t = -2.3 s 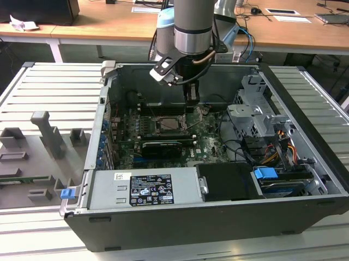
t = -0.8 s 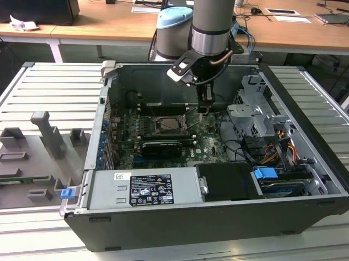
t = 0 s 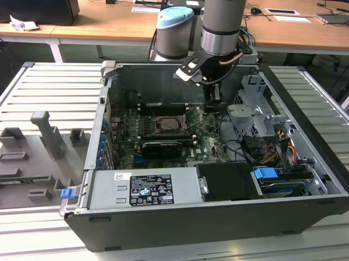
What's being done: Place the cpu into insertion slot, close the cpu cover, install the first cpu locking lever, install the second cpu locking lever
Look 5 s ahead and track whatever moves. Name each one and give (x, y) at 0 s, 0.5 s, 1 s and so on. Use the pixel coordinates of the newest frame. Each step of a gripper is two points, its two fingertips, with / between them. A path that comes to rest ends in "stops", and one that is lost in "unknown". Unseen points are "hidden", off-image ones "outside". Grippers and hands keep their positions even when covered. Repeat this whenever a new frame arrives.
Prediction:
metal CPU socket cover: (192, 118) (192, 118) (192, 118) (192, 118) (191, 117) (190, 117) (189, 116) (189, 116) (187, 115) stops
gripper: (208, 114)/(208, 114) (208, 116)/(208, 116) (207, 116)/(207, 116) (206, 116)/(206, 116) (204, 116)/(204, 116) (203, 116)/(203, 116) (201, 116)/(201, 116) (200, 116)/(200, 116) (198, 116)/(198, 116) (196, 116)/(196, 116) (195, 116)/(195, 116)

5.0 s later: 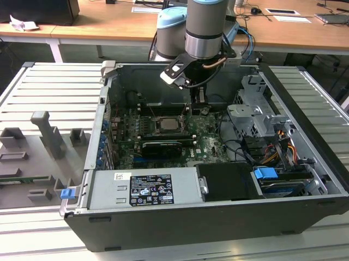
metal CPU socket cover: (185, 114) (184, 114) (183, 114) (182, 114) (181, 114) (178, 117) (175, 120) (172, 122) stops
gripper: (195, 116)/(195, 116) (194, 116)/(194, 116) (193, 116)/(193, 116) (191, 116)/(191, 116) (189, 116)/(189, 116) (188, 116)/(188, 116) (185, 117)/(185, 117) (182, 119)/(182, 119) (178, 120)/(177, 120) (172, 120)/(172, 120) (171, 120)/(171, 120)

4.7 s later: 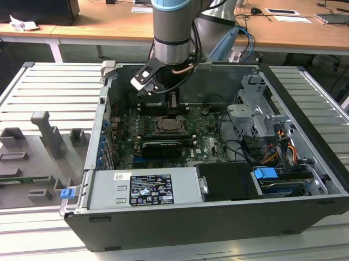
gripper: (171, 120)/(171, 120) (170, 120)/(170, 120) (170, 119)/(170, 119) (170, 117)/(170, 117) (170, 111)/(170, 111) stops

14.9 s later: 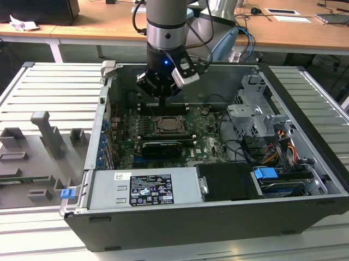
thin metal CPU locking lever: (151, 109) (151, 109) (151, 109) (151, 109) (151, 109) (151, 109) (151, 109) (151, 109) (152, 108) (156, 108) (162, 110)
gripper: (162, 109)/(162, 109) (158, 109)/(157, 109) (154, 109)/(154, 109) (149, 109)/(149, 109) (142, 110)/(142, 110) (141, 108)/(141, 108) (141, 107)/(141, 107) (142, 106)/(141, 106) (146, 105)/(146, 105) (150, 105)/(150, 106) (154, 106)/(153, 106)

